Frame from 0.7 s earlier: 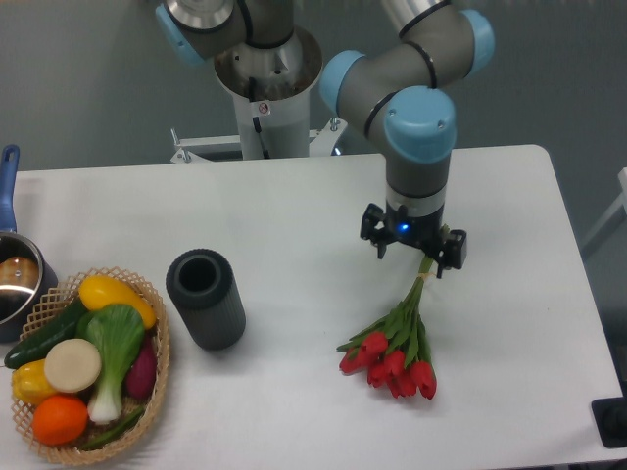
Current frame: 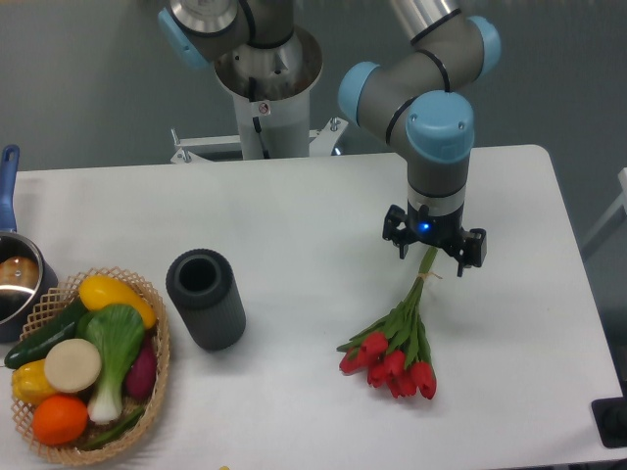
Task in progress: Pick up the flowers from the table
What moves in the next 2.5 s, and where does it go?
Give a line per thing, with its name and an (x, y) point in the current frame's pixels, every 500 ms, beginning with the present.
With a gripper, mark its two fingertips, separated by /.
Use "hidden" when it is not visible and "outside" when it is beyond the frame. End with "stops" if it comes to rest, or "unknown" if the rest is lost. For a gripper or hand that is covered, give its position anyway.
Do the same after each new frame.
bunch of red tulips: (399, 341) (399, 341) (399, 341) (398, 339) (406, 327) (439, 303)
gripper: (461, 271)/(407, 255) (449, 311)/(399, 290) (431, 326)/(383, 304) (412, 322)/(402, 318) (412, 311)/(412, 311) (445, 277)/(445, 277)

